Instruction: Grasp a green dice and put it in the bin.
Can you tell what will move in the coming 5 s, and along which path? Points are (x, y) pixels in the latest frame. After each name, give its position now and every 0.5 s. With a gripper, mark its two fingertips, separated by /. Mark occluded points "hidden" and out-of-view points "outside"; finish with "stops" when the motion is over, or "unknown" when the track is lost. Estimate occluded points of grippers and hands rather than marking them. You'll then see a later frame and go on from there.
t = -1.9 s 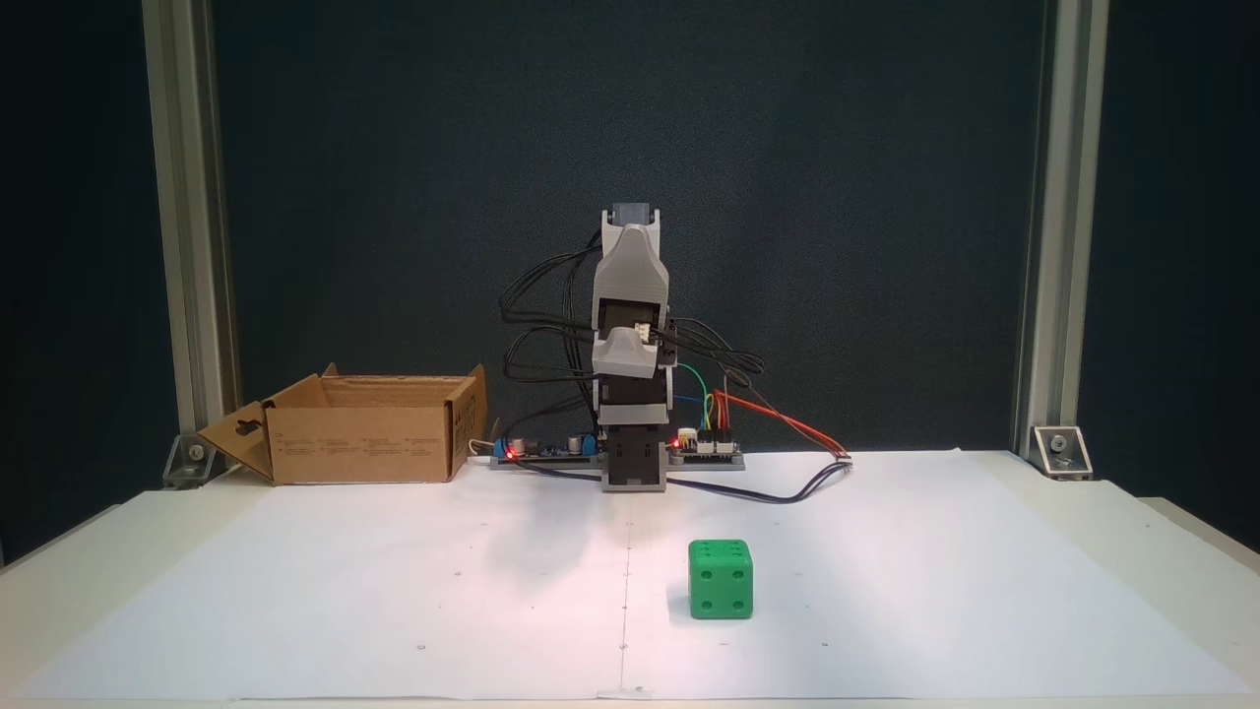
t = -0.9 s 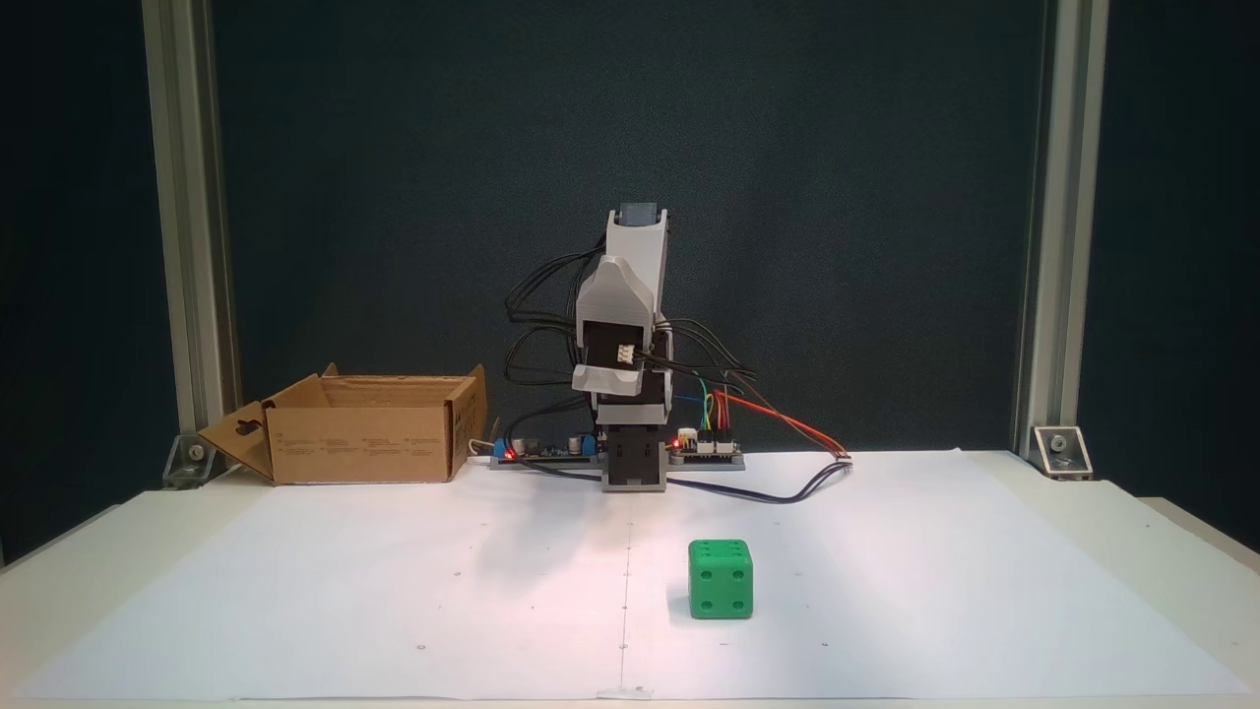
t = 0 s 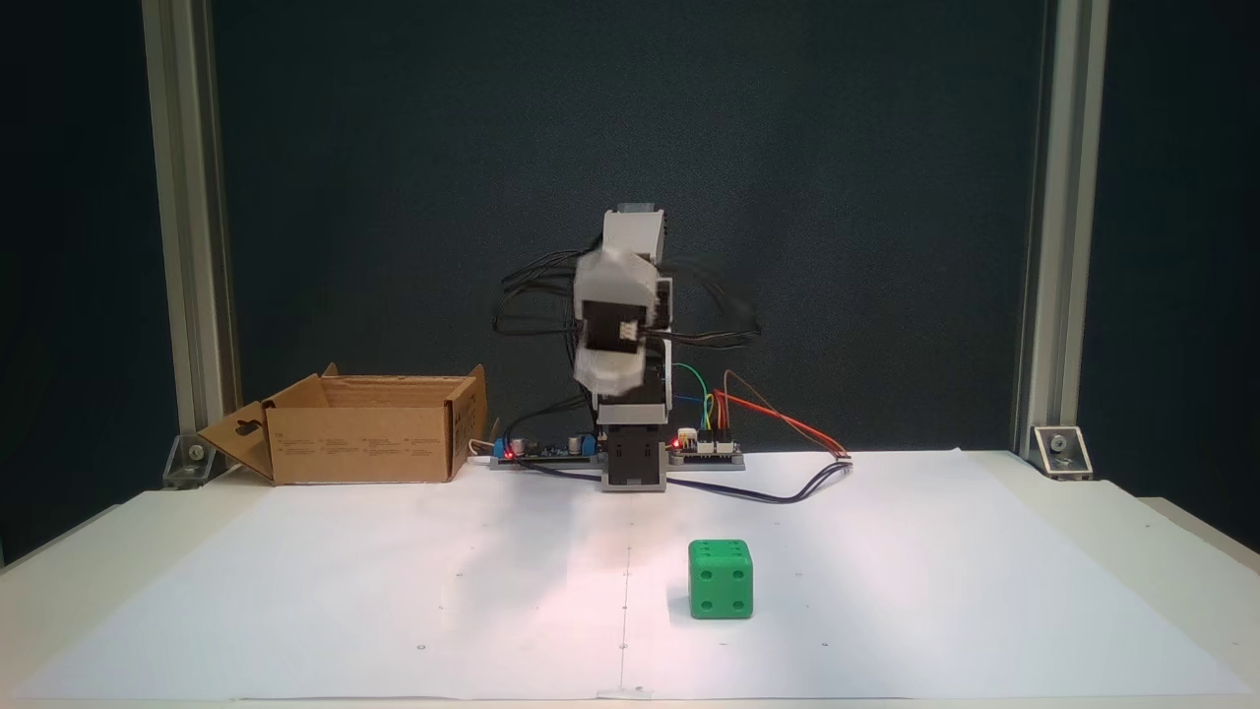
gripper: (634, 193)/(624, 284) (695, 208)/(696, 294) (706, 350)/(699, 379) (768, 345)/(760, 378) (783, 429)/(772, 443) (783, 466)/(771, 473) (783, 520)/(771, 516) (773, 550)/(764, 542) (767, 582)/(759, 570) (770, 633)/(762, 619) (769, 642)/(761, 627)

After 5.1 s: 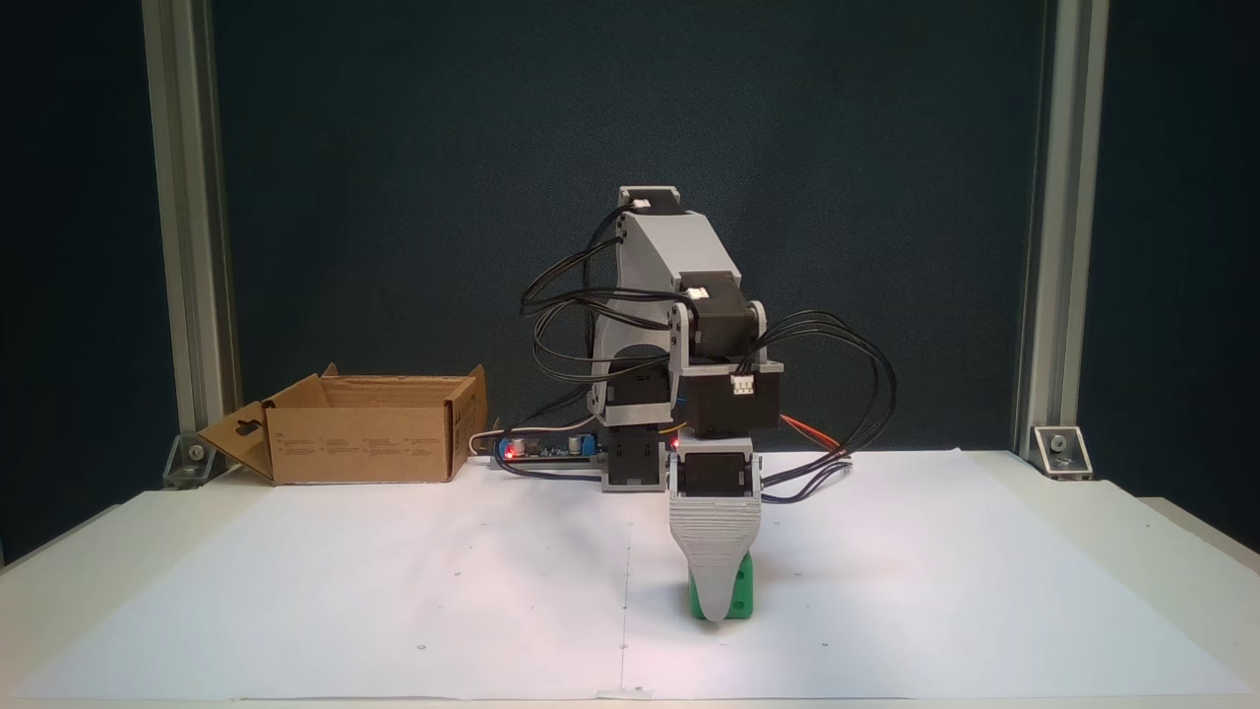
green dice: (721, 579) (699, 471) (677, 362) (455, 313) (394, 311) (374, 382) hidden hidden hidden hidden hidden
gripper: (768, 644)/(762, 631) (763, 630)/(761, 623) (698, 372)/(704, 390) (367, 294)/(397, 321) (316, 292)/(343, 311) (279, 376)/(309, 393) (233, 215)/(271, 267) (397, 59)/(428, 162) (673, 235)/(674, 323) (625, 286)/(632, 375) (624, 290)/(629, 375)

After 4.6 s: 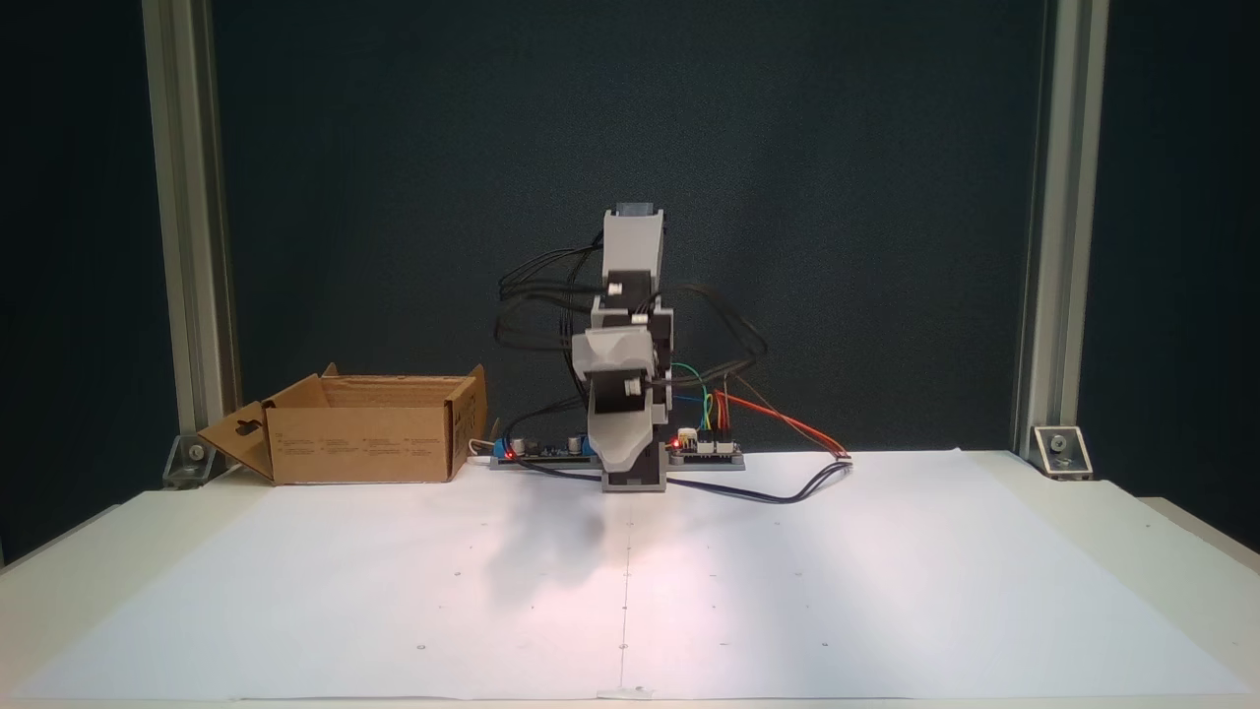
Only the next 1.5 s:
gripper: (622, 292)/(628, 380) (624, 274)/(629, 358) (625, 199)/(628, 266) (625, 199)/(628, 266)

